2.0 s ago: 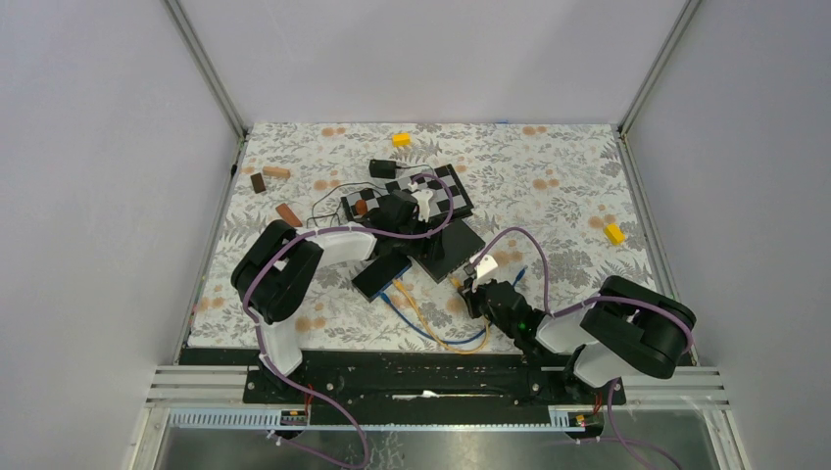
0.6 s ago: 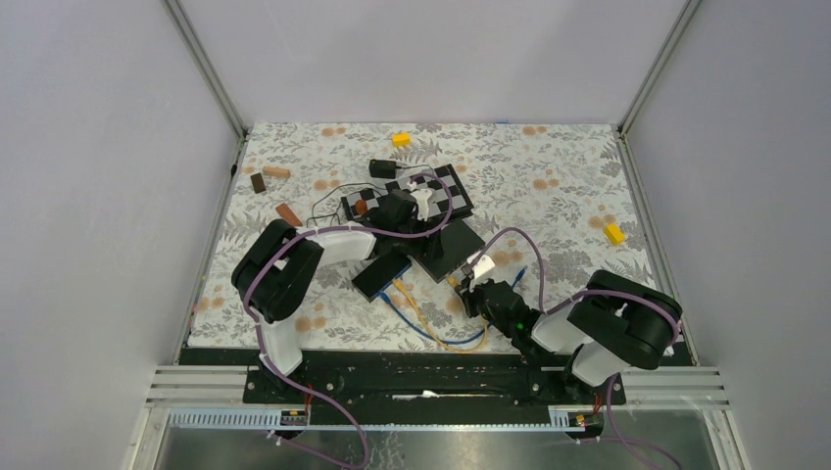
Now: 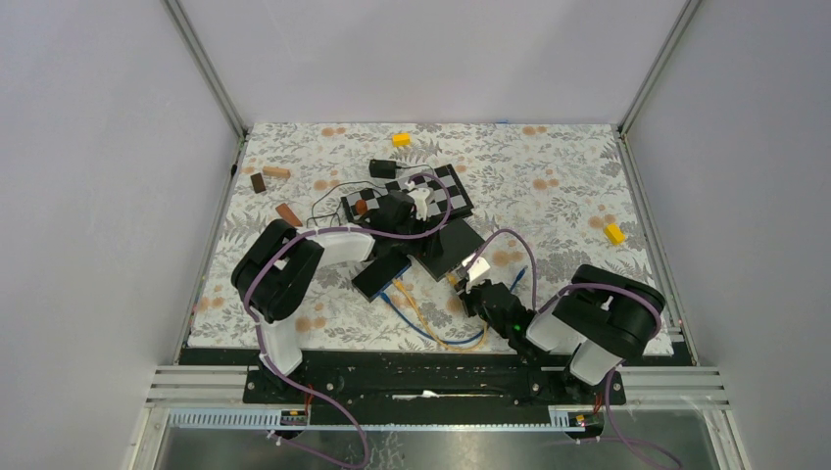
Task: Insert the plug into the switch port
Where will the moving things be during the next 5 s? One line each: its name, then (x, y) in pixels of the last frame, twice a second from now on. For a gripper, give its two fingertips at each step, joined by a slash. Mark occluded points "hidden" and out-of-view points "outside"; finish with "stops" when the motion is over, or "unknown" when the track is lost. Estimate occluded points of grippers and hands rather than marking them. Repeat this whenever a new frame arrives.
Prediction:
robot's left gripper: (424, 246)/(443, 252) (426, 244)/(441, 248) (427, 239)/(441, 244) (428, 239)/(443, 244) (433, 243)/(446, 248) (432, 241)/(446, 247) (435, 243)/(448, 249) (432, 240)/(449, 247) (432, 240)/(455, 247) (422, 237)/(447, 243) (420, 224)/(446, 231)
robot's right gripper: (457, 284)/(457, 284) (457, 281)/(457, 281) (455, 275)/(455, 275) (457, 273)/(457, 273) (463, 273)/(463, 273) (461, 274)/(461, 274) (464, 276)/(464, 276) (461, 275)/(462, 274) (455, 277)/(461, 272) (469, 264)/(483, 262) (517, 257)/(531, 264)

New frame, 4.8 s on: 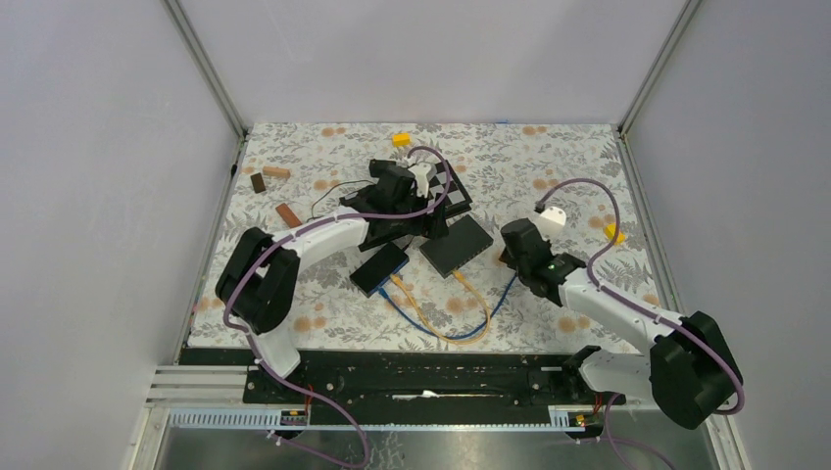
robot's left gripper: (421, 224)/(447, 231) (418, 227)/(444, 233) (418, 226)/(444, 233) (430, 201)/(452, 211) (455, 229)/(466, 243) (470, 237)/(477, 252) (470, 250)/(473, 262) (473, 257)/(473, 257) (474, 249)/(475, 250) (468, 243)/(468, 243) (469, 244)/(469, 244)
robot's right gripper: (508, 248)/(522, 254) (513, 268)/(525, 274) (516, 268)/(518, 269) (499, 249)/(500, 249) (479, 248)/(480, 247) (473, 253)/(474, 252) (464, 259)/(465, 258) (463, 262)/(464, 261) (469, 257)/(469, 256) stops

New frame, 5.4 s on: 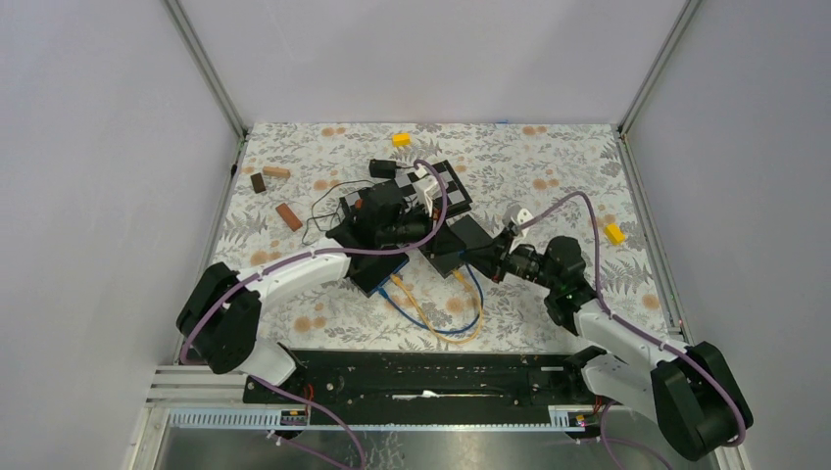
robot's left gripper: (466, 245)/(466, 245) (464, 251)/(464, 251) (468, 254)/(468, 255) (470, 261)/(470, 262) (469, 264)/(469, 265) (457, 250)/(457, 250) (446, 249)/(446, 249) (446, 245)/(446, 245) (445, 241)/(446, 241) (454, 226)/(454, 227) (452, 223)/(452, 223)
robot's right gripper: (460, 254)/(460, 253) (454, 260)/(455, 259) (459, 263)/(459, 262) (463, 270)/(463, 269) (465, 268)/(465, 267) (471, 269)/(471, 268) (477, 263)/(477, 263) (491, 172)/(527, 159) (499, 198)/(526, 199) (473, 234)/(501, 207) (440, 267)/(455, 235)

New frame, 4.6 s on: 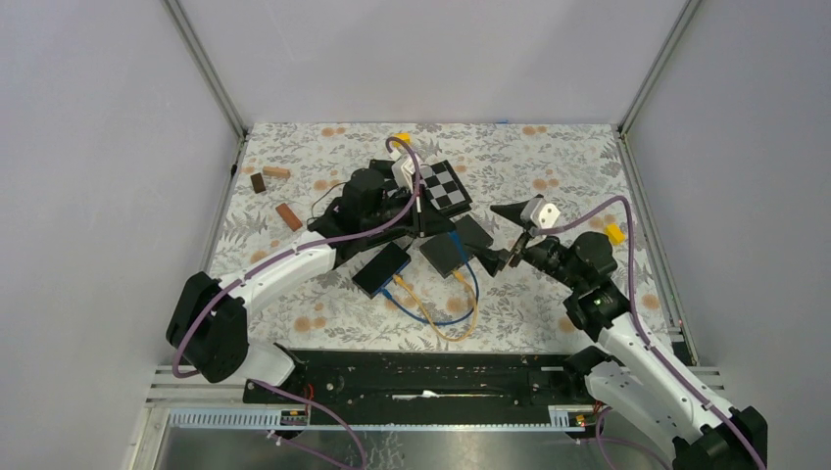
blue ethernet cable: (439, 295) (439, 293) (439, 293) (439, 293) (443, 297) (447, 302) (450, 308) (445, 326) stops
robot's left gripper: (454, 224)/(455, 224) (451, 224)/(451, 224) (450, 224)/(451, 224) (451, 225)/(451, 225) (442, 224)/(461, 221) (418, 190)/(439, 190) (416, 206)/(438, 211) (437, 227)/(456, 236) (441, 222)/(459, 231) (438, 230)/(455, 237) (438, 233)/(454, 240)
robot's right gripper: (465, 243)/(489, 208) (443, 263)/(459, 234) (443, 253)/(458, 231) (444, 244)/(451, 233) (450, 236)/(450, 236) (461, 237)/(461, 237) (484, 256)/(484, 256) (477, 281)/(477, 281) (473, 278)/(473, 278) stops

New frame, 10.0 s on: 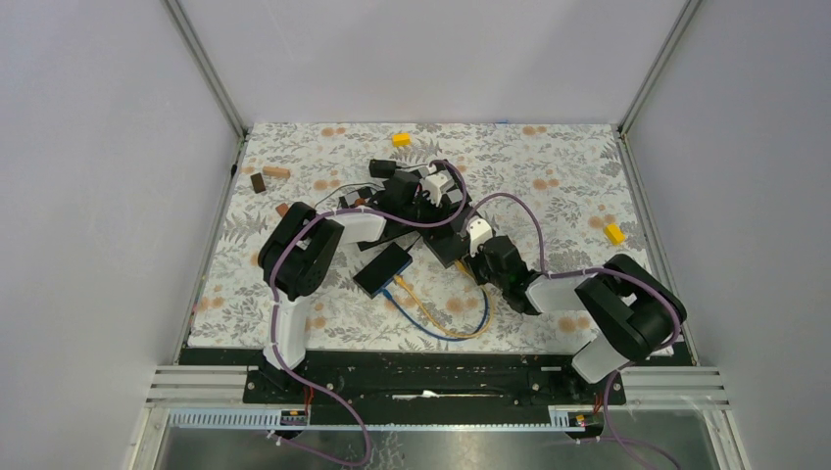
dark grey network switch: (458, 236) (460, 240) (461, 243) (463, 246) stops
robot's left gripper: (447, 230)/(455, 237) (450, 232)/(458, 239) (452, 236)/(464, 245) (452, 242)/(465, 248) (450, 242)/(463, 248) (450, 242)/(463, 248) (447, 246)/(459, 252) (446, 248)/(459, 255) (446, 245)/(459, 253) (447, 241)/(465, 249) (436, 228)/(458, 235)
robot's right gripper: (470, 259)/(470, 259) (473, 261)/(473, 261) (468, 264)/(475, 259) (467, 255)/(482, 245) (463, 283)/(473, 278) (465, 290)/(477, 284) (471, 287)/(471, 287) (471, 282)/(471, 282) (469, 284)/(469, 284) (462, 266)/(468, 262) (463, 268)/(474, 261)

